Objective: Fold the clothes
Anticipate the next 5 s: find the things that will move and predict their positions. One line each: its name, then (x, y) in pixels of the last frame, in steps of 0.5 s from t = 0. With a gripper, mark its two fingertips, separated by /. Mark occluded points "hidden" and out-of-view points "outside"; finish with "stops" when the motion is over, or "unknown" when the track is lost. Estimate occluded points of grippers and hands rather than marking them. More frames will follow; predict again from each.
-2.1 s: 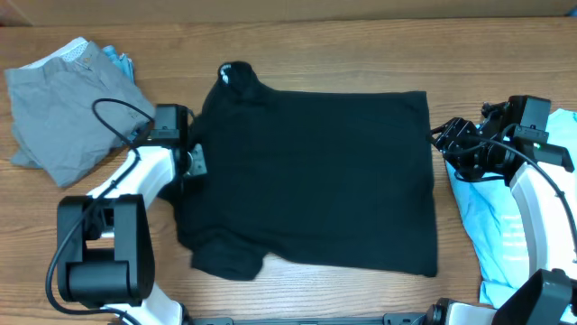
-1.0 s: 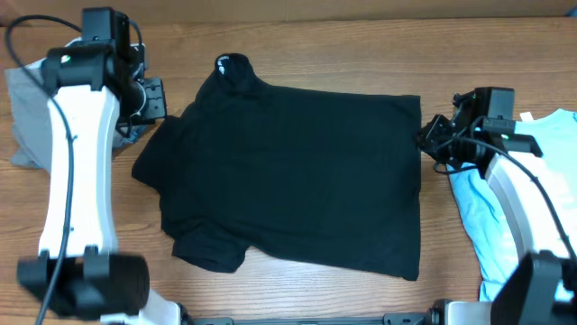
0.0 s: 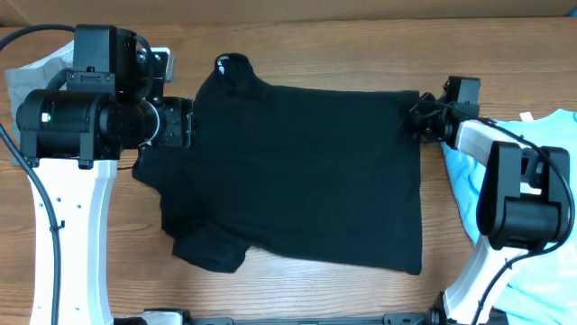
black t-shirt: (286, 171) (289, 168) (290, 168) (290, 168) (290, 168) (283, 160) (279, 155) (279, 155) (279, 155) (284, 153) (293, 151)
robot's left gripper: (156, 123)/(193, 122) (158, 122)/(194, 122) (156, 122)/(199, 122) (194, 102)/(195, 102) (222, 116)/(222, 116) (215, 94)/(215, 95) (207, 91)/(213, 90) (177, 64)/(195, 64) (156, 70)/(176, 70) (134, 87)/(157, 87) (156, 149)/(176, 148)
robot's right gripper: (410, 112)/(410, 112) (424, 107)/(425, 108) (423, 98)/(434, 107) (443, 61)/(458, 71) (423, 85)/(437, 96) (405, 98)/(421, 109) (408, 118)/(429, 131) (405, 156)/(428, 170) (402, 171)/(414, 178) (416, 165)/(416, 165) (423, 160)/(440, 173)

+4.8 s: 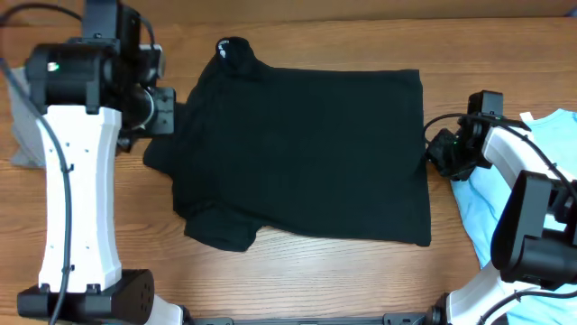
robot's left gripper: (149, 131)/(168, 130) (169, 179)/(190, 176) (194, 223)/(206, 218) (207, 247)/(224, 240) (215, 236)/(224, 232) (217, 235)/(227, 230) (217, 234)/(217, 234) (224, 242)/(227, 240) (212, 231)/(222, 226) stops
robot's right gripper: (423, 158)/(438, 170) (436, 138)/(456, 154) (432, 135)/(454, 154) stops

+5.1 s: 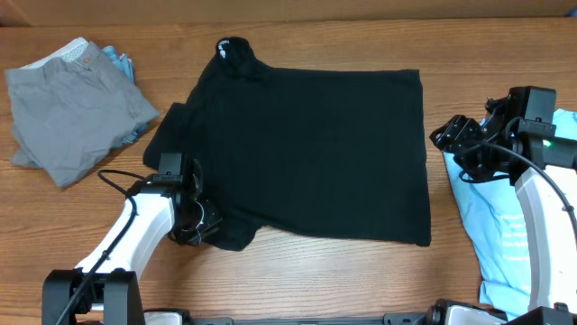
robot's left gripper: (214, 228)/(217, 226) (214, 245)/(214, 245) (212, 244)/(212, 243) (193, 259)/(219, 246) (170, 246)/(187, 234) (171, 242)/(192, 230) (179, 244)/(192, 236) (188, 240)/(189, 240) (177, 241)/(193, 233) (181, 248)/(192, 240) (190, 251)/(190, 251)

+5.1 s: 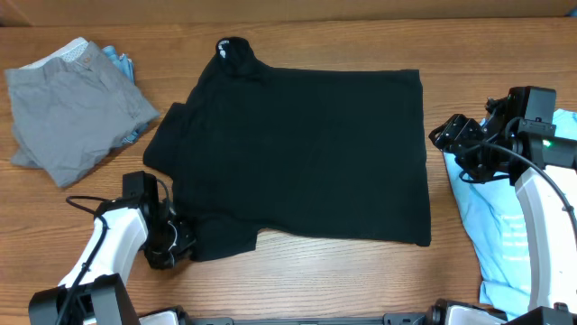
black t-shirt: (293, 151) (293, 151) (293, 151) (293, 151) (293, 151) (293, 152) (292, 152) (294, 146) (296, 139) (297, 135) (298, 133)
robot's left gripper: (191, 253)/(191, 253) (189, 243)/(190, 242) (201, 240)/(201, 240) (201, 239)/(202, 239) (199, 239)/(199, 239) (199, 243)/(199, 242) (199, 241)/(200, 241) (188, 222)/(188, 222) (176, 188)/(176, 188) (192, 165)/(193, 165) (197, 152)/(198, 152)
robot's right gripper: (430, 137)/(455, 158) (451, 146)/(473, 171) (447, 186)/(463, 209) (428, 225)/(439, 244) (423, 236)/(431, 252) (423, 231)/(431, 247) (423, 243)/(423, 243) (446, 216)/(446, 216) (446, 191)/(446, 191) (437, 173)/(437, 173) (440, 163)/(441, 163)

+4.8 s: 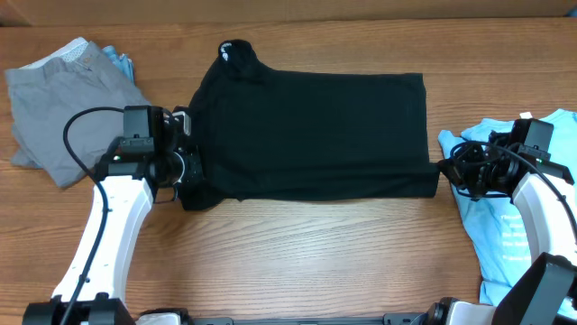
robot's left gripper: (199, 164)/(199, 163) (196, 142)/(197, 142) (197, 132)/(198, 132) (192, 127)/(201, 124) (198, 142)/(213, 137) (240, 158)/(250, 159) (237, 164)/(249, 166) (239, 168)/(246, 169) (244, 147)/(244, 147) (238, 128)/(257, 132) (220, 151)/(223, 151)
robot's right gripper: (439, 165)/(439, 165) (439, 163)/(440, 164) (438, 162)/(439, 163) (428, 150)/(440, 173) (426, 154)/(439, 177) stops

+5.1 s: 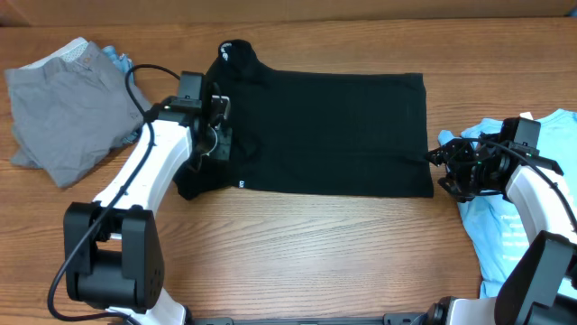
robot's left gripper: (219, 149)/(221, 149) (246, 160)/(246, 160) (250, 153)/(250, 153) (239, 120)/(242, 121) (235, 149)/(235, 149) (238, 147)/(238, 147) (229, 144)/(235, 145) (218, 153)/(220, 153) (224, 141)/(224, 141) (225, 124)/(225, 124) (224, 120)/(230, 119)

